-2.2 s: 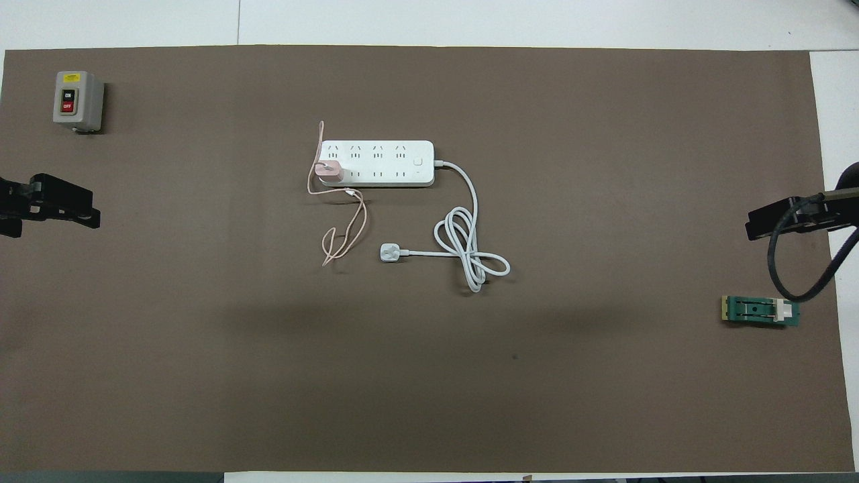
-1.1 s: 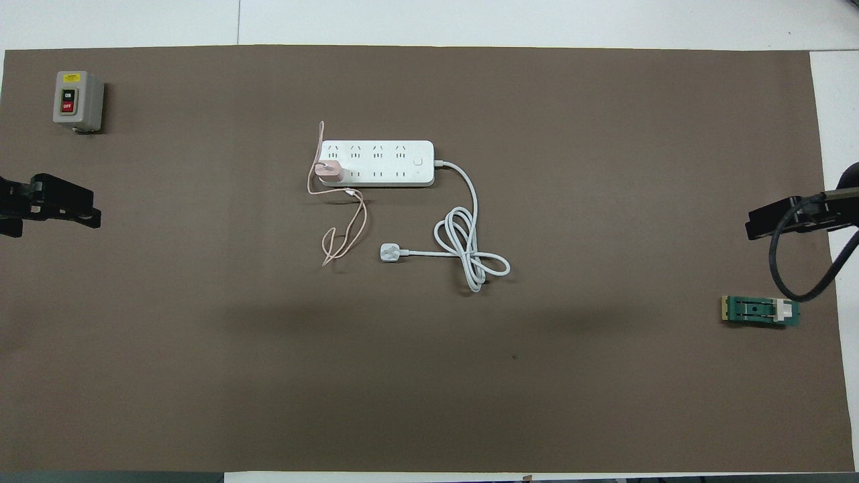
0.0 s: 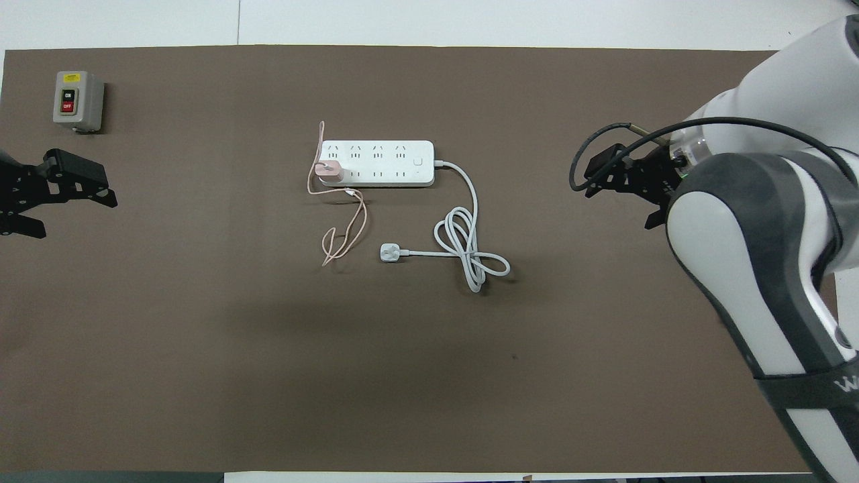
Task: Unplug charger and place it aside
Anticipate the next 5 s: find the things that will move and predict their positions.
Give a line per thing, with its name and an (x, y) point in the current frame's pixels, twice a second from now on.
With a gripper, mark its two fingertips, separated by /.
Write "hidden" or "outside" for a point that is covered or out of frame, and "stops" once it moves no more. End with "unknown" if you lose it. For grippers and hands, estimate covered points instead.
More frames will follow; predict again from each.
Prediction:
pink charger with cable: (329, 169) (329, 169) (329, 169) (329, 169) (329, 169) (329, 169) (329, 169) (329, 169) (330, 169) (318, 164) (284, 157)
robot's left gripper: (107, 200)/(40, 229) (190, 144)/(146, 192) (235, 121)/(218, 170) (283, 109)/(286, 158) (303, 126)/(308, 173) (319, 145)/(323, 192) (323, 151)/(327, 196) (330, 159)/(334, 192) (332, 170)/(332, 172) (330, 169)/(330, 171) (289, 153)/(289, 155)
robot's right gripper: (647, 220)/(592, 192) (542, 218)/(508, 172) (443, 197)/(433, 148) (416, 182)/(413, 136) stops

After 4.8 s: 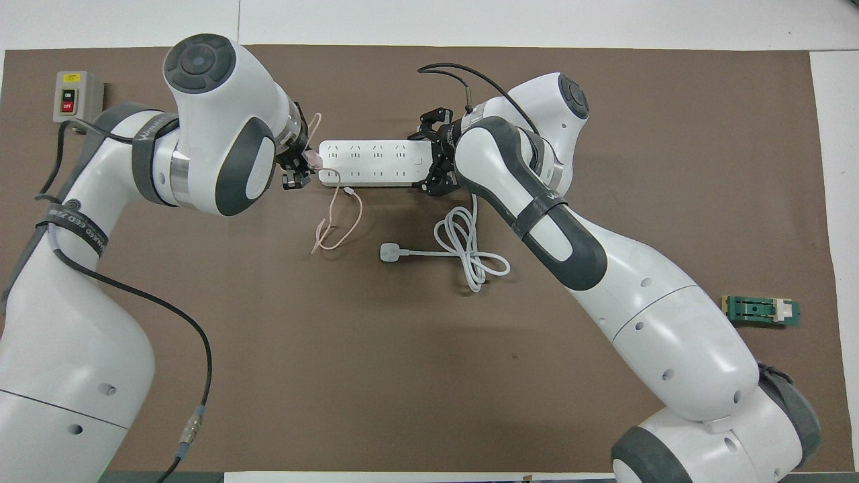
pink charger with cable: (309, 160) (245, 153) (126, 166) (122, 184) (172, 210) (201, 223) stops
robot's left gripper: (309, 159)/(309, 162) (247, 154)/(246, 156) (127, 170)/(126, 172) (126, 186)/(125, 188) (133, 167)/(98, 213) (110, 173)/(55, 210) (80, 212)/(11, 235) (98, 223)/(29, 239) (103, 219)/(35, 227) (104, 222)/(35, 230) (123, 222)/(55, 227)
robot's right gripper: (416, 183)/(411, 142) (416, 183)/(411, 142) (417, 182)/(412, 137) (460, 159)/(453, 109) (592, 170)/(555, 120) (732, 165)/(668, 150) (805, 177)/(732, 183) (808, 207)/(734, 217) (817, 204)/(744, 211) (823, 212)/(750, 218) (821, 212)/(748, 219)

